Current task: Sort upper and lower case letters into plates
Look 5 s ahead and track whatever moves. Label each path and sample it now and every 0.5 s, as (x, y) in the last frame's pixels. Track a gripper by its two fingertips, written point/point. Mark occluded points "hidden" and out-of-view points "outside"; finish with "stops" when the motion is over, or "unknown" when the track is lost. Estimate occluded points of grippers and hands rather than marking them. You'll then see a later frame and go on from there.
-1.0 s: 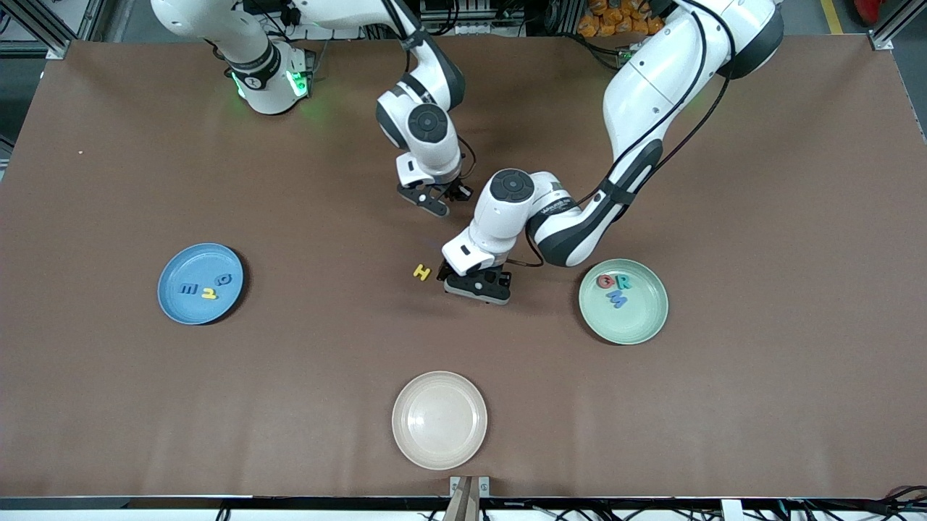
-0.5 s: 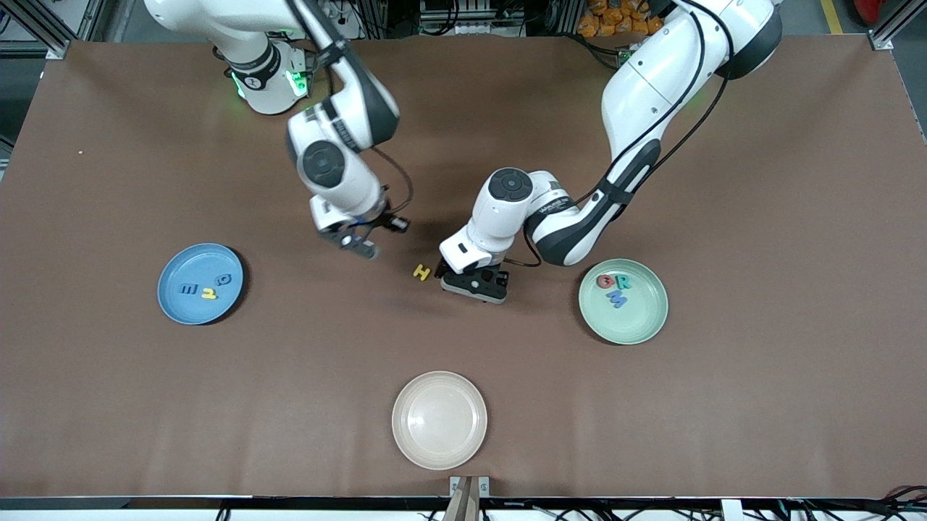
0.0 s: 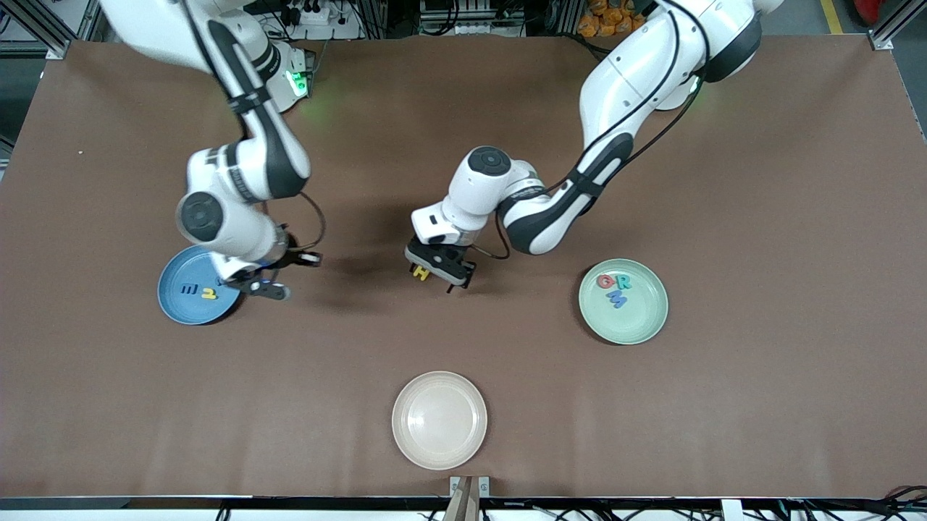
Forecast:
robot's left gripper: (411, 271)/(445, 290) (398, 265)/(427, 289) (402, 262)/(430, 285) (405, 265)/(431, 285) (409, 269)/(424, 280) (420, 273)/(432, 281) (459, 273)/(470, 281) (508, 274)/(518, 284) (607, 287)/(617, 299) (642, 293)/(650, 305) (643, 287)/(671, 314)
robot's right gripper: (304, 261)/(308, 262) (221, 267)/(225, 267) (190, 264)/(200, 265) (173, 265)/(210, 268) (170, 259)/(211, 258) (144, 242)/(191, 238) (98, 234)/(155, 228) (72, 216)/(133, 207) (52, 208)/(114, 201) (30, 204)/(94, 201) (22, 202)/(86, 201)

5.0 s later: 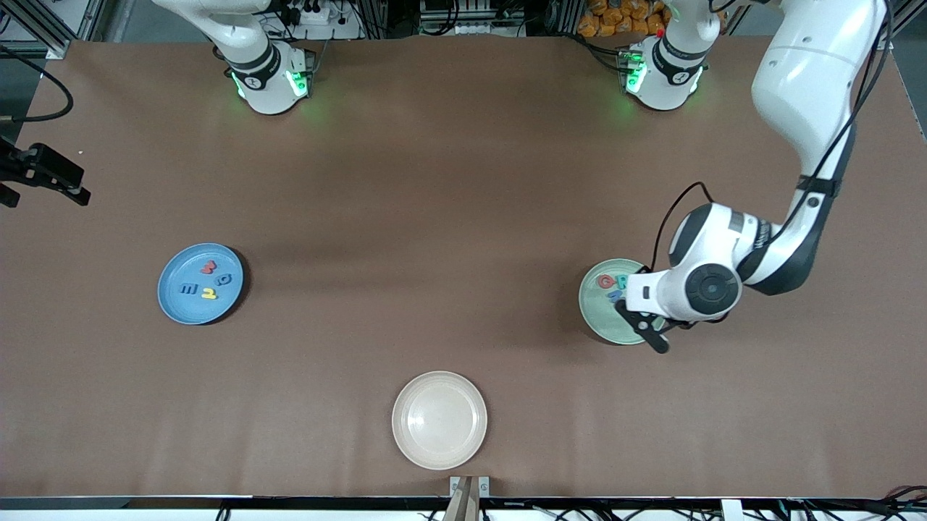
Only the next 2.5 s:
robot's left gripper: (642, 287)/(668, 313) (715, 297)/(762, 311) (816, 248)/(873, 248) (823, 221)/(881, 220) (789, 212)/(852, 215) (783, 201)/(845, 204)

